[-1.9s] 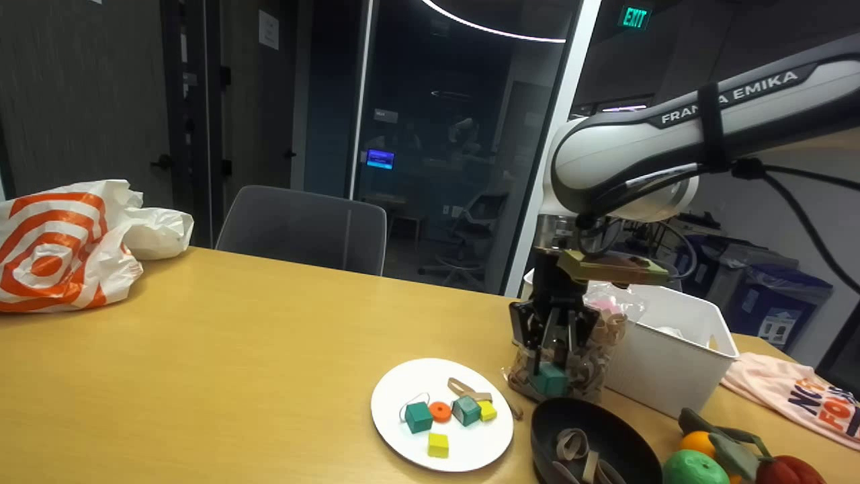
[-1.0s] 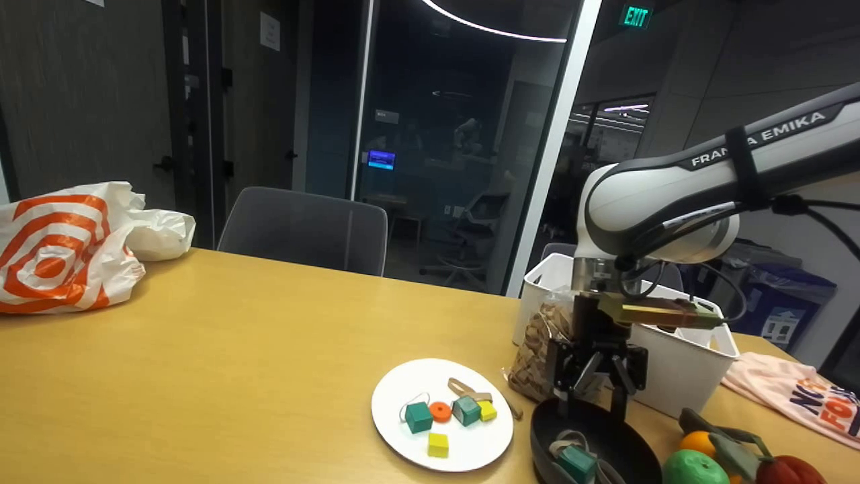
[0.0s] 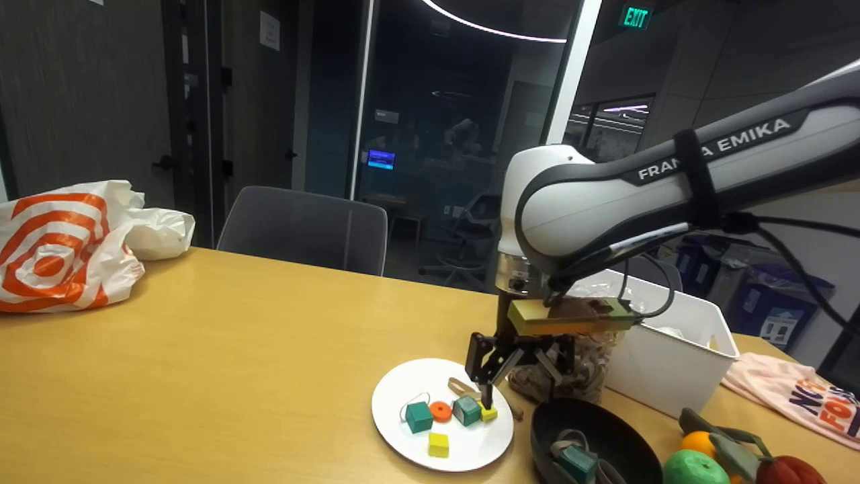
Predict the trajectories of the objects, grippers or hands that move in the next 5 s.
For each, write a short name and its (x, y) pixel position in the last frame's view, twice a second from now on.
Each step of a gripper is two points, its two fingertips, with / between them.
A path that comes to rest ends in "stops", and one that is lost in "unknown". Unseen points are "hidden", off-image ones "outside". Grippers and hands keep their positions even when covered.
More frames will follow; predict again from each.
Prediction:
teal block: (466, 410) (466, 410) (465, 410) (465, 410) (470, 403) (486, 396) (550, 384) (598, 399) (609, 449) stops
teal block: (418, 417) (418, 417) (418, 417) (418, 417) (427, 424) (434, 429) stops
gripper: (545, 399)/(490, 406) (508, 394)/(458, 404) (495, 400)/(451, 415) (489, 405)/(455, 419) (479, 405)/(463, 411) (488, 392)/(472, 397) (559, 359)/(542, 360) (615, 400)/(596, 402) (631, 407)/(589, 412) (569, 413)/(524, 433) (505, 407)/(462, 435)

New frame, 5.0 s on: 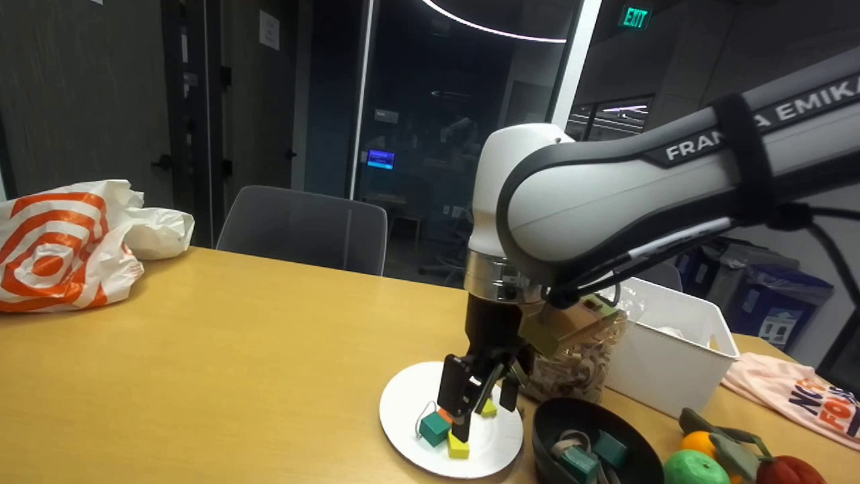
teal block: (434, 429) (434, 429) (434, 429) (439, 425) (444, 419) (471, 384) (532, 362) (558, 394) (569, 444) (577, 461) (578, 461)
orange ring: (447, 417) (447, 417) (447, 417) (451, 416) (456, 409) (483, 378) (545, 360) (576, 394) (594, 446) (601, 461) (601, 461)
gripper: (505, 407)/(462, 435) (479, 400)/(438, 425) (465, 405)/(425, 426) (464, 414)/(431, 431) (466, 411)/(435, 426) (489, 379)/(457, 390) (554, 351)/(520, 358) (613, 389)/(575, 392) (626, 418)/(584, 422) (638, 422)/(588, 425) (633, 405)/(583, 407)

